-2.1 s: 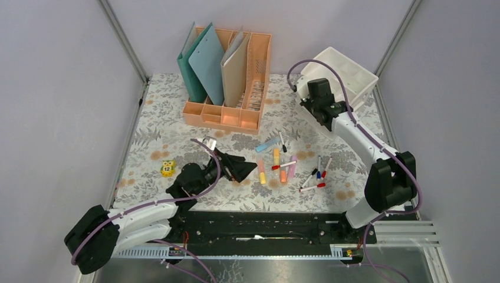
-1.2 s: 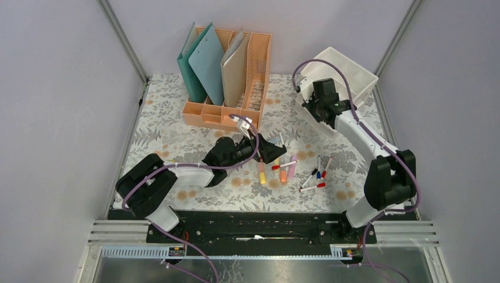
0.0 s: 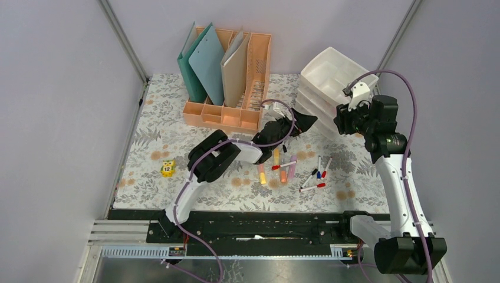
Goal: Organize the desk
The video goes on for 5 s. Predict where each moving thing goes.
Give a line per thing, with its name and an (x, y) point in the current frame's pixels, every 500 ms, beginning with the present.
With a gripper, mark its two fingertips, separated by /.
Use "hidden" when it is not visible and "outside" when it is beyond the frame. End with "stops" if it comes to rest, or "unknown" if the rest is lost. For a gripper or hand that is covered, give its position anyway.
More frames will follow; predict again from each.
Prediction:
robot's left gripper: (305, 121)/(315, 116) (313, 114)/(319, 109) (316, 112)/(321, 106) (316, 110)/(320, 104) (311, 113)/(314, 110) (305, 113)/(309, 110) (307, 110)/(311, 104) (311, 112)/(316, 105) (313, 109)/(317, 103) (307, 114)/(310, 110) (299, 116)/(303, 112)

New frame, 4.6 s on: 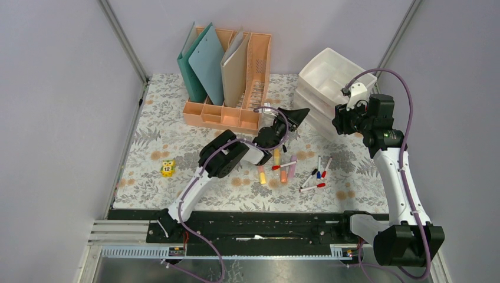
robot's left gripper: (306, 112)/(308, 108) (293, 119)/(299, 116) (257, 127)/(272, 131) (220, 150)/(237, 153) (218, 157)/(235, 160) (221, 160)/(238, 162) (223, 160)/(239, 163) (228, 165)/(244, 170) stops
robot's right gripper: (333, 121)/(343, 117) (317, 117)/(327, 111) (301, 132)/(313, 120) (307, 125)/(320, 115) (311, 126)/(324, 116) (307, 125)/(314, 119) (293, 134)/(298, 128) (296, 136)/(308, 125) (303, 130)/(317, 119) (320, 120)/(322, 119) (317, 130)/(324, 123)

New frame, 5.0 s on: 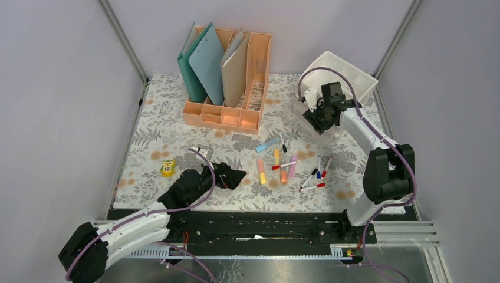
peach highlighter with yellow cap: (262, 170) (262, 170) (262, 170) hidden hidden hidden (268, 165) (273, 165) (283, 165) (288, 161) (303, 145)
robot's left gripper: (230, 167)/(245, 171) (232, 169)/(247, 174) (241, 171)/(260, 174) (248, 168)/(269, 168) (254, 170)/(263, 171) (250, 173)/(254, 173) (258, 169)/(262, 170) (273, 164)/(276, 166) (283, 162)/(286, 164) (281, 160)/(292, 166) (261, 160)/(280, 173)
robot's right gripper: (316, 130)/(324, 122) (313, 126)/(324, 117) (301, 144)/(313, 127) (303, 149)/(316, 133) (303, 145)/(316, 129) (301, 145)/(314, 129) (292, 152)/(300, 141) (285, 150)/(290, 144) (281, 152)/(285, 148) (281, 152)/(282, 151) (298, 136)/(301, 133)

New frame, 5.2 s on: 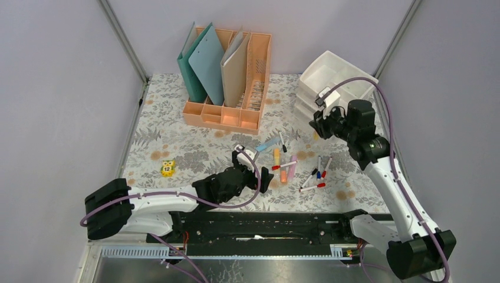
robot's left gripper: (254, 163)/(273, 174) (243, 167)/(262, 177) (240, 168)/(259, 178) (242, 171)/(261, 181) (244, 171)/(262, 181) (246, 171)/(264, 181) stops
robot's right gripper: (310, 122)/(314, 119) (309, 118)/(313, 115) (309, 120)/(312, 117) (310, 107)/(314, 104) (308, 116)/(311, 113) (307, 119)/(311, 116) stops

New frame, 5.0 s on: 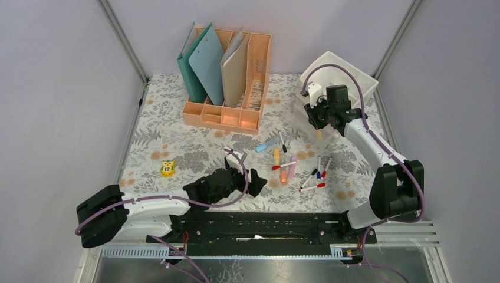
peach highlighter with yellow cap: (318, 129) (321, 127) (321, 127) (322, 126) (328, 120) (330, 120) (328, 121) (332, 124) (327, 127) (321, 128) (321, 128)
robot's left gripper: (249, 170)/(266, 179) (254, 163)/(267, 169) (253, 165)/(266, 171) stops
robot's right gripper: (310, 121)/(313, 118) (313, 119)/(316, 117) (312, 119)/(316, 117) (313, 118)/(316, 116) (320, 111)/(324, 109) (324, 105)/(329, 102) (321, 112)/(325, 109) (328, 117)/(331, 114) (322, 117)/(325, 114) (313, 119)/(317, 116) (313, 119)/(317, 116)

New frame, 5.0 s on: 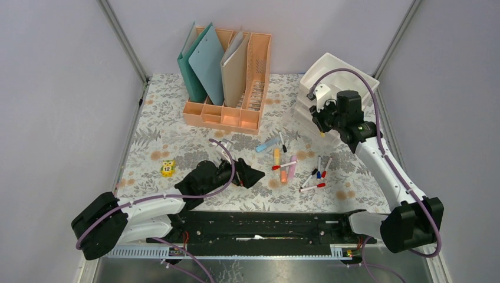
robot's left gripper: (251, 167)/(264, 173) (252, 167)/(265, 173) (254, 166)/(265, 173) (253, 167)/(264, 174) (253, 168)/(264, 175) (256, 170)/(267, 177) (282, 154)/(293, 165) (292, 142)/(305, 154) (258, 153)/(273, 164) (240, 161)/(256, 169) (241, 165)/(257, 172)
robot's right gripper: (313, 119)/(317, 116) (316, 109)/(320, 106) (313, 117)/(316, 114) (320, 117)/(324, 114) (322, 119)/(326, 116) (321, 119)/(325, 116) (311, 118)/(314, 115) (312, 116)/(316, 112) (310, 120)/(314, 117) (310, 123)/(315, 119) (290, 141)/(301, 123)

